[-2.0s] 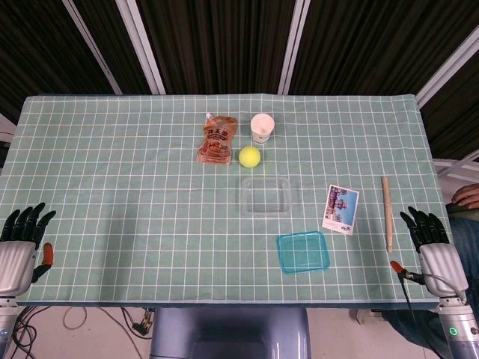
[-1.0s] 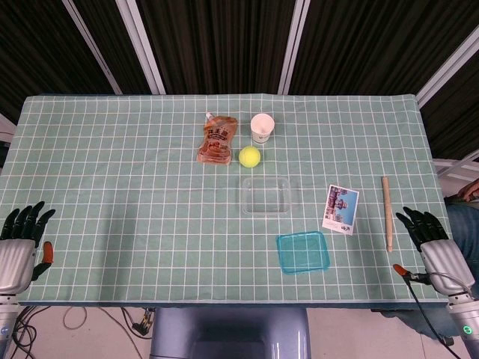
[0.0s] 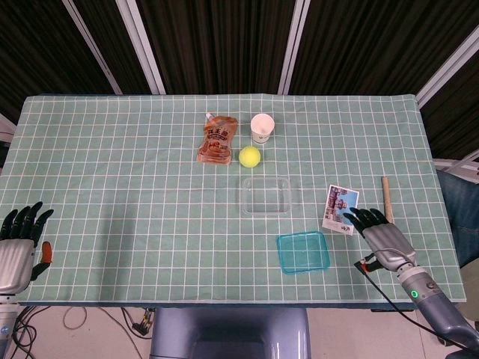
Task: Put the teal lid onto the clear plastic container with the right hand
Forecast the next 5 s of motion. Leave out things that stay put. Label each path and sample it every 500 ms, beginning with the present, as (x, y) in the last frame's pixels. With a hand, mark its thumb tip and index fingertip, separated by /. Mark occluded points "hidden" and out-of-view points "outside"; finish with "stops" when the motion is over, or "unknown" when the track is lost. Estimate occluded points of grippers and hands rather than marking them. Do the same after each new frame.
right robot hand: (362, 263)/(344, 214) (333, 271)/(318, 224) (313, 274)/(299, 228) (308, 274)/(291, 229) stops

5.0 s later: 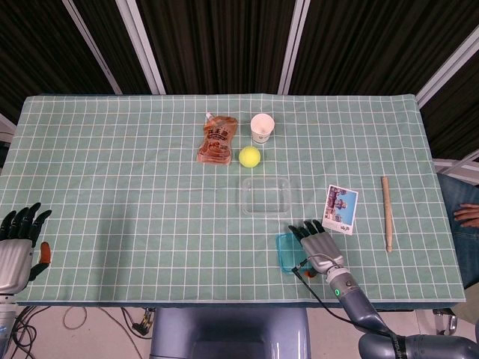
teal lid: (302, 251) (300, 250) (300, 248) (301, 247) (314, 242) (322, 226) (306, 209) (288, 194) (279, 191) (271, 194) (267, 194)
right robot hand: (306, 272)/(289, 226) (304, 271)/(288, 224) (303, 270)/(288, 223) (305, 268)/(290, 221) (316, 263)/(302, 214) (326, 249)/(312, 196) (310, 232)/(296, 179) (290, 215)/(278, 164) (281, 212)/(271, 163) (273, 214)/(263, 166) (268, 214)/(257, 167)

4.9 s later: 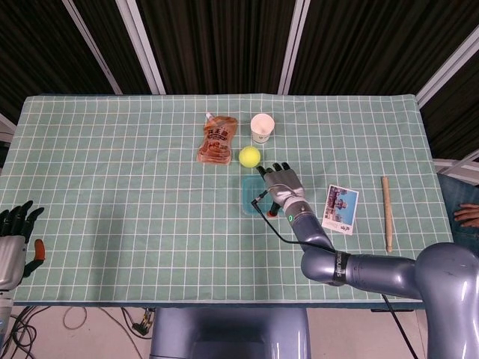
right robot hand: (268, 214)/(257, 167) (266, 214)/(256, 168) (266, 214)/(255, 168) (265, 214)/(255, 168) (266, 214)/(255, 168) (266, 214)/(256, 168) (266, 214)/(257, 168) (268, 212)/(258, 168) (269, 210)/(260, 168) (274, 207)/(266, 169) (288, 205)/(284, 182)

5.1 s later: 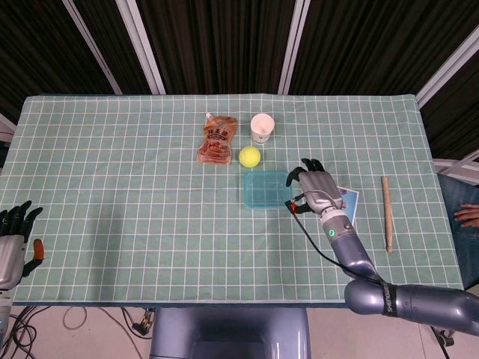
right robot hand: (291, 205)/(287, 185) (311, 209)/(310, 205) (298, 206)/(298, 204) (285, 202)/(285, 199) (281, 203)/(281, 199) (282, 205)/(282, 201) (282, 205)/(282, 202) (280, 203)/(280, 200) (280, 195)/(280, 191) (281, 183)/(281, 179) (280, 178)/(280, 175)

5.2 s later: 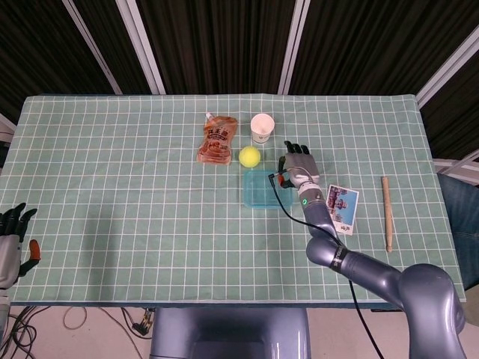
right robot hand: (280, 177)/(280, 174) (282, 177)/(282, 174) (284, 177)/(284, 175) (280, 178)/(281, 176) (279, 179)/(280, 176) (276, 177)/(277, 174) (271, 173)/(271, 169) (258, 173)/(258, 169) (248, 174)/(248, 170) stops

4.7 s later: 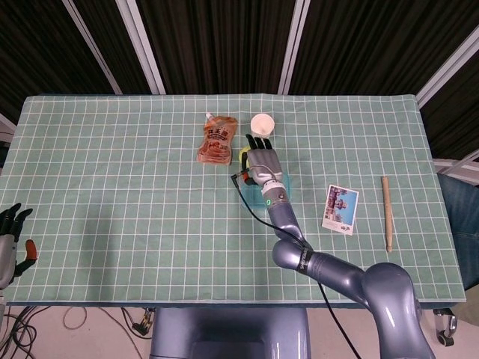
right robot hand: (245, 174)/(244, 170) (246, 176)/(245, 172) (248, 177)/(247, 173) (249, 178)/(249, 175) (248, 179)/(248, 175) (248, 179)/(248, 176) (248, 179)/(248, 176) (249, 179)/(249, 176) (251, 181)/(251, 177) (260, 167)/(260, 138) (306, 162)/(317, 118)

